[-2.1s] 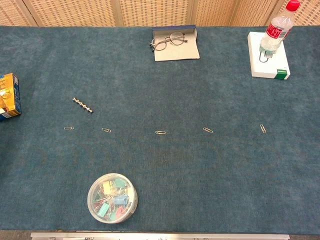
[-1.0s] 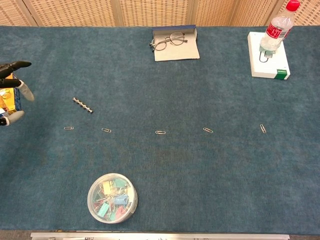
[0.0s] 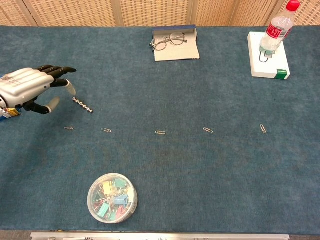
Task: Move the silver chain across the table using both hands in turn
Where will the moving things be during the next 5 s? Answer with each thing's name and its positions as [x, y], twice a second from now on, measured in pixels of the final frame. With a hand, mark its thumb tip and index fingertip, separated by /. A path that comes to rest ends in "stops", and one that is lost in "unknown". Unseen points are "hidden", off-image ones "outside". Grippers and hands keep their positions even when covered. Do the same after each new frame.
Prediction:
left hand: [58, 99]/[74, 94] [77, 113]/[87, 101] [82, 112]/[91, 102] [83, 110]/[91, 102] [82, 113]/[89, 106] [84, 113]/[90, 105] [85, 113]/[90, 106] [87, 113]/[91, 107] stops

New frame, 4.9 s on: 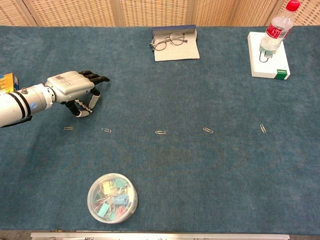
silver bead chain: [83, 106] [83, 105] [80, 104] [78, 104] [74, 104] [66, 110] [66, 123] [66, 130] [73, 122] [101, 101] [126, 89]
metal paper clip: [69, 128] [69, 128] [69, 128] [69, 128] [69, 128] [69, 128] [69, 128] [69, 127] [78, 119] [106, 98] [128, 87]
left hand: [88, 113]/[90, 108] [88, 112]/[89, 108] [84, 111]/[86, 107] [78, 110]/[81, 106] [73, 110]/[74, 106] [64, 116]/[66, 112] [63, 129]/[64, 124] [62, 136]/[63, 132] [67, 128]/[70, 122] [96, 106]/[99, 101] [122, 94]/[124, 89]

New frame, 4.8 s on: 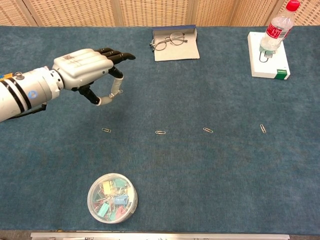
silver bead chain: [115, 94] [141, 81] [160, 80] [176, 83] [177, 85] stops
metal paper clip: [118, 91] [143, 80] [162, 80] [176, 87] [179, 93] [179, 96] stops
left hand: [111, 99]/[114, 94] [138, 86]/[140, 81] [158, 84]/[160, 79] [175, 84]/[178, 79] [165, 86]/[182, 57] [121, 89]/[146, 41] [43, 104]/[63, 56] [2, 121]/[20, 75] outside outside outside
right hand: outside outside outside outside outside outside outside outside [259, 32]/[238, 36] [230, 44]/[208, 54] [210, 57]/[192, 67]

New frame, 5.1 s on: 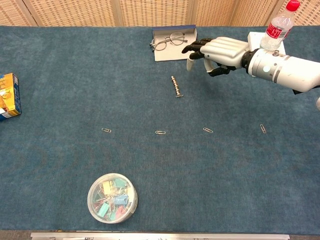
silver bead chain: [176, 86] [176, 86] [176, 86] [176, 86] [176, 86] [179, 86] [183, 85] [184, 85] [184, 85] [186, 85] [187, 85]
right hand: [206, 59]/[189, 70] [197, 61]/[181, 71] [191, 62]/[177, 73] [183, 65]/[170, 76] [177, 70]/[165, 80] [185, 70]/[172, 80] [202, 67]/[187, 76] [199, 64]/[184, 73] [193, 66]/[179, 75] [199, 70]/[186, 79] [211, 67]/[195, 77]

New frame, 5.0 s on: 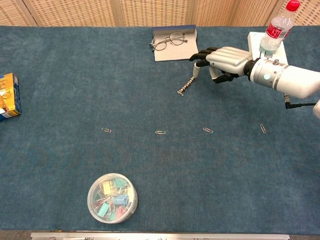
silver bead chain: [187, 85] [187, 85] [187, 85] [187, 85] [187, 85] [187, 85] [187, 85] [187, 85] [188, 86] [189, 84] [194, 82]
right hand: [211, 67]/[195, 77] [203, 79]/[193, 70] [194, 82]/[186, 75] [196, 82]/[188, 76] [195, 83]/[188, 77] [194, 83]/[188, 78] [193, 83]/[189, 79] [194, 83]/[190, 79] [194, 83]/[190, 80] [195, 82]/[192, 78] [199, 78]/[196, 74]

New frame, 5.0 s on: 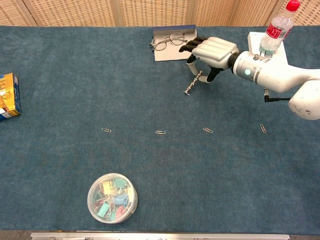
silver bead chain: [194, 82] [201, 80] [204, 95] [215, 113] [219, 121] [222, 118] [230, 113] [265, 112] [277, 116] [277, 114] [278, 112]
metal paper clip: [186, 93] [194, 91] [198, 107] [209, 124] [212, 132] [215, 129] [223, 125] [254, 122] [266, 127] [266, 124] [268, 122]
metal paper clip: [208, 130] [208, 130] [208, 130] [208, 130] [208, 130] [210, 129] [218, 124] [249, 121] [260, 125] [260, 121] [264, 120]
metal paper clip: [263, 128] [263, 128] [263, 128] [263, 128] [263, 128] [263, 128] [263, 128] [263, 128] [263, 128] [263, 125] [266, 122]
right hand: [199, 78]/[196, 74] [205, 77]/[202, 73] [209, 92]/[206, 89] [221, 109]/[218, 106] [224, 118]/[220, 114] [227, 115]/[224, 111] [235, 112]/[233, 107] [270, 111]/[268, 106] [282, 116]/[281, 110] [282, 113]/[281, 108] [286, 110]/[280, 95]

